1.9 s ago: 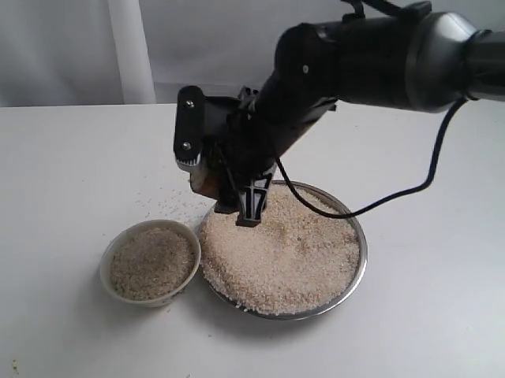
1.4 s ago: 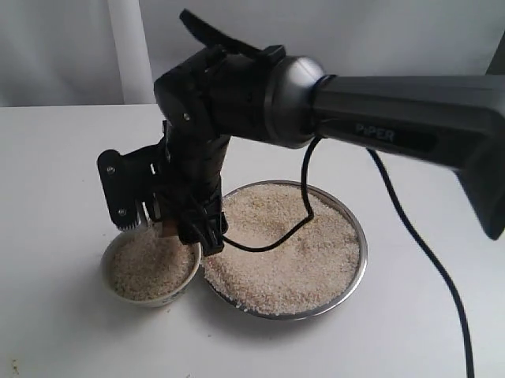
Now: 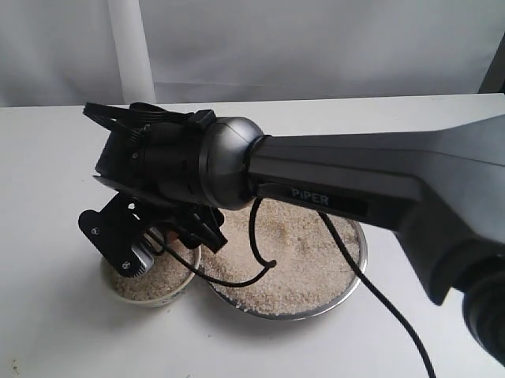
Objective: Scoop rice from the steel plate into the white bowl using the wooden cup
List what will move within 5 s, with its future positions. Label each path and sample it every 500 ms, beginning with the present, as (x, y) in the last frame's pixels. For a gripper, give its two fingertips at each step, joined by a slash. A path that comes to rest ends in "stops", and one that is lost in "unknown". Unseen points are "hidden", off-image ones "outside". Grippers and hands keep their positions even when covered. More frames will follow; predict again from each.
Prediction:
wooden cup: (168, 222) (159, 220) hidden hidden hidden hidden (159, 118) (255, 120) (375, 123) (446, 138) (444, 169)
robot's right gripper: (199, 226)/(163, 186) (188, 220)/(145, 184) (185, 213)/(138, 181) (184, 199)/(134, 170) (180, 201)/(129, 172) (172, 212)/(132, 169) (163, 175)/(174, 113) (286, 105)/(330, 53) (425, 113)/(487, 90) (407, 152)/(460, 145) (407, 174)/(458, 169)

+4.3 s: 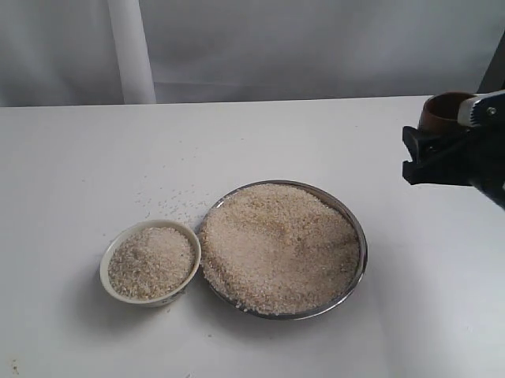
wooden cup: (447, 125) (445, 156) (440, 175) (430, 174) (417, 182) (416, 186) (416, 187) (417, 188) stops
robot's right gripper: (408, 133)/(463, 118) (407, 174)/(458, 169) (405, 185)/(455, 180) (394, 173)/(442, 166) (381, 181)/(426, 173) (381, 185)/(425, 177) (381, 188)/(425, 179) (379, 188)/(429, 179) (380, 177)/(433, 168) (398, 134)/(460, 124) (433, 114)/(436, 114)

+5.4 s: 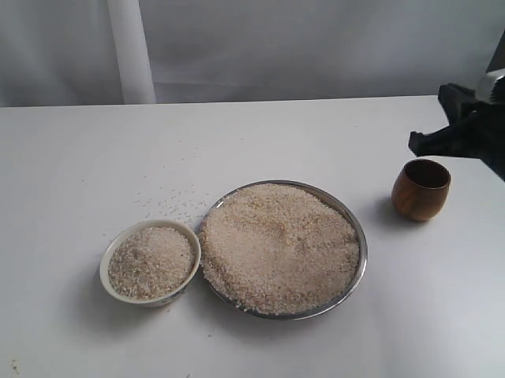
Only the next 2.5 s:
robot's right gripper: (443, 92)/(443, 92) outside outside outside outside outside

